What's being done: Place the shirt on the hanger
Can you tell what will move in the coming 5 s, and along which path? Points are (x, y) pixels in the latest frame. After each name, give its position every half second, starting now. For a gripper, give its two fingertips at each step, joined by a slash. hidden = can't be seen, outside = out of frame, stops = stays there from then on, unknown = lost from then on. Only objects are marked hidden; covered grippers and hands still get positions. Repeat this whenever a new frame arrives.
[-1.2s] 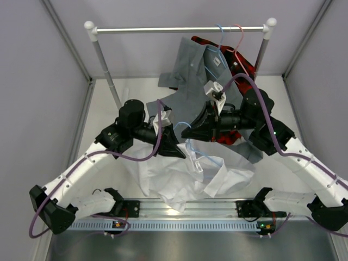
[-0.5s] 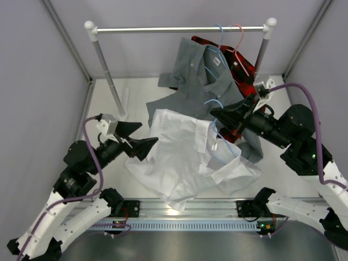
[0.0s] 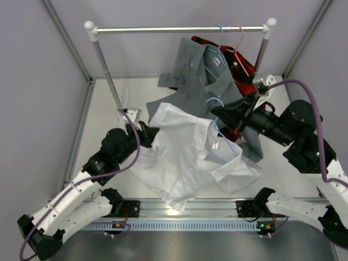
white shirt: (186, 156) (188, 153) (187, 157) (187, 160) (188, 164) (190, 167) (191, 167) (190, 167) (187, 166) stops
light blue hanger: (216, 135) (214, 128) (206, 127) (202, 128) (203, 136) (208, 143) (209, 142) (208, 142) (208, 140) (206, 143) (205, 142)
robot's left gripper: (158, 128)/(158, 128) (147, 121)/(147, 121) (134, 119)/(153, 118) (164, 109)/(179, 119) (172, 103)/(181, 127) (184, 110)/(185, 134) (191, 128)/(186, 147) (191, 137)/(191, 138) (190, 138)/(190, 138) (186, 141)/(186, 142) (184, 143)/(184, 144)
robot's right gripper: (212, 108)/(212, 108) (221, 108)/(221, 108) (208, 108)/(208, 108) (198, 108)/(198, 108) (201, 120)/(201, 120) (207, 129)/(207, 128) (209, 129)/(209, 128) (208, 129)/(208, 128) (209, 143)/(217, 123) (234, 167)/(243, 146) (223, 166)/(223, 166)

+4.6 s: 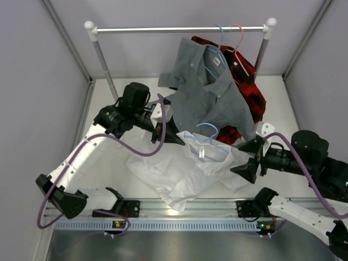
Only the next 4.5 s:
white shirt: (185, 166) (186, 167) (188, 151) (181, 130) (175, 127) (170, 116) (170, 120) (171, 119) stops
light blue hanger: (206, 144) (204, 142) (201, 113) (191, 74) (176, 64) (170, 47) (168, 58) stops
robot's left gripper: (186, 143)/(185, 143) (184, 142)/(184, 143) (145, 102)/(160, 123) (110, 128)/(133, 132) (82, 127)/(105, 120) (99, 123)/(122, 120) (97, 124)/(119, 120) (103, 128)/(124, 125) (103, 133)/(124, 130) (104, 134)/(125, 131)
robot's right gripper: (230, 168)/(237, 149) (223, 165)/(223, 165) (221, 142)/(221, 141) (199, 93)/(199, 92) (171, 91)/(171, 91) (162, 75)/(162, 75) (151, 86)/(174, 86) (207, 99)/(233, 96) (261, 122)/(286, 125) (259, 128)/(285, 130)

